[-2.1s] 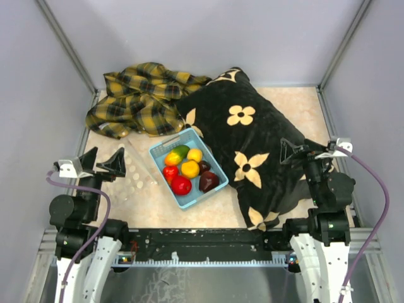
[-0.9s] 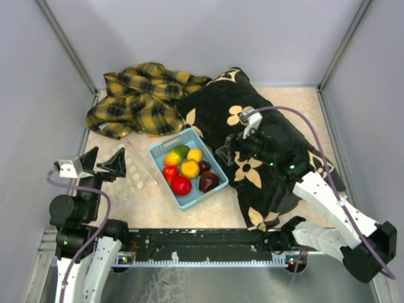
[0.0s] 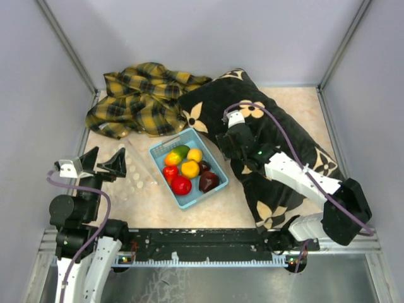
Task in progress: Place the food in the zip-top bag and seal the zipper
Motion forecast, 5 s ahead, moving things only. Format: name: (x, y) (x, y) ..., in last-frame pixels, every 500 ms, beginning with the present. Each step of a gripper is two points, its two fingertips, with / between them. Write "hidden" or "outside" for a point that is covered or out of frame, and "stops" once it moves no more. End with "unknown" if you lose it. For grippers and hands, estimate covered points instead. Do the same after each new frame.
black pillow with cream flowers: (263, 144) (272, 128) (279, 115) stops
light blue plastic basket: (188, 169) (188, 169) (188, 169) (188, 169) (188, 169) (188, 169) (194, 167) (210, 164) (230, 163) stops
yellow lemon: (194, 155) (194, 155) (194, 155) (194, 155) (194, 155) (194, 155) (201, 154) (219, 153) (241, 155) stops
green and orange mango: (177, 155) (177, 155) (177, 155) (177, 155) (177, 155) (177, 155) (184, 153) (202, 149) (224, 148) stops
red pear-shaped fruit: (170, 174) (170, 174) (170, 174) (170, 174) (170, 174) (170, 174) (176, 171) (193, 166) (213, 162) stops
round bright red fruit: (181, 186) (181, 186) (181, 186) (181, 186) (181, 186) (181, 186) (186, 183) (199, 178) (215, 175) stops
round yellow-orange fruit: (190, 169) (190, 169) (190, 169) (190, 169) (190, 169) (190, 169) (196, 168) (212, 165) (231, 165) stops
dark red apple: (208, 182) (208, 182) (208, 182) (208, 182) (208, 182) (208, 182) (214, 182) (227, 182) (243, 184) stops
small dark plum: (204, 167) (204, 167) (204, 167) (204, 167) (204, 167) (204, 167) (210, 167) (225, 167) (245, 169) stops
robot's left gripper: (98, 147)/(122, 147) (98, 147)/(122, 147) (98, 147)/(122, 147) (104, 146)/(127, 146) (128, 151)/(147, 147) (150, 170)/(164, 163) (165, 172)/(179, 165) (184, 162)/(198, 157) (203, 157)/(217, 153) (179, 149)/(197, 146) (139, 165)/(160, 160)
robot's right gripper: (227, 148)/(246, 141) (239, 138)/(257, 133) (257, 127)/(274, 124) (264, 122)/(281, 119) (244, 126)/(264, 121) (236, 149)/(255, 144) stops

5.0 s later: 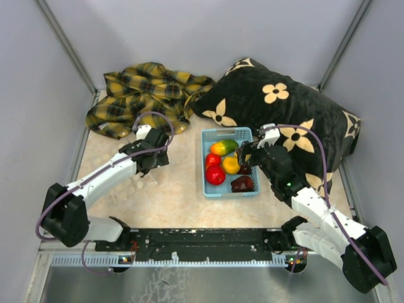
clear zip-top bag: (126, 172) (126, 172) (126, 172) (136, 169) (162, 155) (176, 150) (183, 150) (183, 151) (184, 151) stops
robot's left gripper: (139, 165)/(160, 160) (131, 166)/(150, 160) (136, 167)/(144, 164) (147, 161)/(148, 161) (169, 154)/(169, 154) (178, 154)/(178, 154) (180, 154)/(180, 154) (181, 155)/(181, 155) stops
robot's right gripper: (237, 148)/(256, 144) (236, 148)/(255, 144) (235, 149)/(254, 145) (231, 151)/(249, 146) (221, 152)/(237, 146) (198, 156)/(208, 149) (187, 151)/(193, 147) (184, 150)/(188, 146) (184, 150)/(186, 147) (184, 150)/(187, 147) (187, 148)/(190, 145)

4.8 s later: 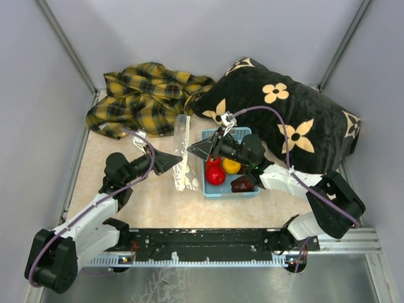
clear zip-top bag: (184, 154) (186, 155) (184, 157) (183, 157) (184, 160) (183, 163) (183, 163) (184, 162) (184, 162) (185, 161) (184, 158)
robot's left gripper: (181, 157)/(181, 157) (182, 158)/(182, 158) (178, 161)/(182, 162) (173, 159)/(184, 162) (181, 158)/(189, 160) (186, 159)/(186, 159) (184, 160)/(184, 160) (184, 160)/(184, 160) (185, 159)/(185, 159) (183, 160)/(187, 161) (173, 149)/(183, 150)
robot's right gripper: (188, 147)/(191, 145) (185, 150)/(187, 149) (185, 149)/(185, 149) (186, 148)/(186, 148) (187, 152)/(187, 151) (187, 151)/(187, 151) (185, 155)/(191, 153) (186, 163)/(190, 160) (187, 163)/(189, 162) (187, 163)/(188, 163) (188, 159)/(188, 159)

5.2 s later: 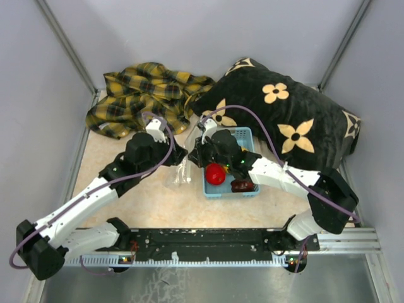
clear zip-top bag: (184, 157) (188, 147) (188, 147) (185, 150) (181, 149) (177, 153) (177, 157) (180, 155) (182, 152) (188, 150) (186, 148)
robot's left gripper: (177, 149)/(187, 151) (179, 152)/(187, 153) (178, 153)/(185, 153) (180, 145)/(188, 145) (173, 144)/(176, 144) (177, 147)/(177, 147) (180, 150)/(180, 150) (163, 152)/(163, 152) (156, 150)/(157, 150) (171, 151)/(178, 151) (177, 155)/(181, 155)
robot's right gripper: (187, 157)/(188, 157) (189, 156)/(190, 156) (189, 155)/(189, 155) (189, 159)/(189, 159) (192, 156)/(192, 156) (188, 154)/(193, 152) (181, 151)/(186, 148) (196, 141)/(197, 141) (198, 141)/(199, 141) (191, 145)/(192, 145) (192, 143)/(193, 143)

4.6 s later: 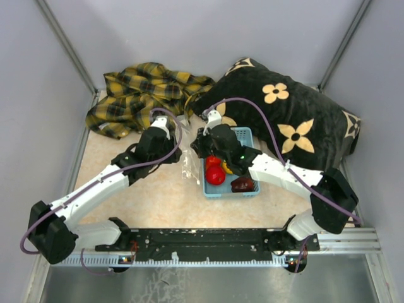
clear zip-top bag: (188, 150) (185, 148) (181, 147) (174, 145) (174, 152) (175, 156) stops
round bright red fruit: (215, 175) (215, 175) (215, 175) (215, 175) (215, 175) (215, 175) (215, 175) (216, 178) (219, 182) (222, 184) (224, 184)
robot's left gripper: (172, 151)/(180, 151) (177, 156)/(179, 156) (158, 139)/(158, 139) (157, 145)/(157, 145) (164, 149)/(164, 149) (166, 151)/(166, 151) stops
robot's right gripper: (191, 145)/(191, 144) (193, 143)/(193, 143) (202, 142)/(203, 142) (196, 145)/(198, 145) (188, 151)/(199, 147) (205, 152)/(219, 146) (233, 157)/(247, 153) (238, 154)/(252, 150) (235, 156)/(250, 151) (237, 154)/(250, 149) (235, 145)/(249, 141)

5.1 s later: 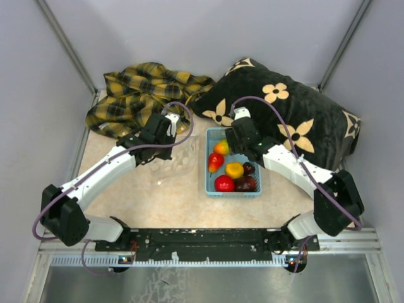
clear zip-top bag: (174, 157) (176, 157) (172, 158) (170, 159) (173, 158) (175, 158) (180, 151) (180, 139) (176, 140) (173, 143) (171, 143)
yellow lemon: hidden (200, 151) (187, 156) (181, 159) (175, 164) (173, 166) (184, 161) (183, 153) (177, 154) (173, 157) (169, 157)
robot's left gripper: (170, 153)/(170, 153) (171, 153)/(171, 153) (173, 153)/(173, 153) (176, 153)/(176, 153) (174, 151)/(174, 151) (175, 152)/(175, 152) (170, 149)/(170, 149) (162, 141)/(162, 141) (164, 141)/(164, 141) (163, 140)/(163, 140) (161, 139)/(161, 139)
robot's right gripper: (233, 146)/(247, 142) (195, 154)/(207, 145) (177, 164)/(186, 153) (176, 157)/(188, 147) (179, 155)/(192, 145) (191, 150)/(204, 144) (197, 138)/(197, 138) (199, 131)/(199, 131) (194, 144)/(201, 140) (211, 145)/(220, 143) (210, 155)/(223, 154)

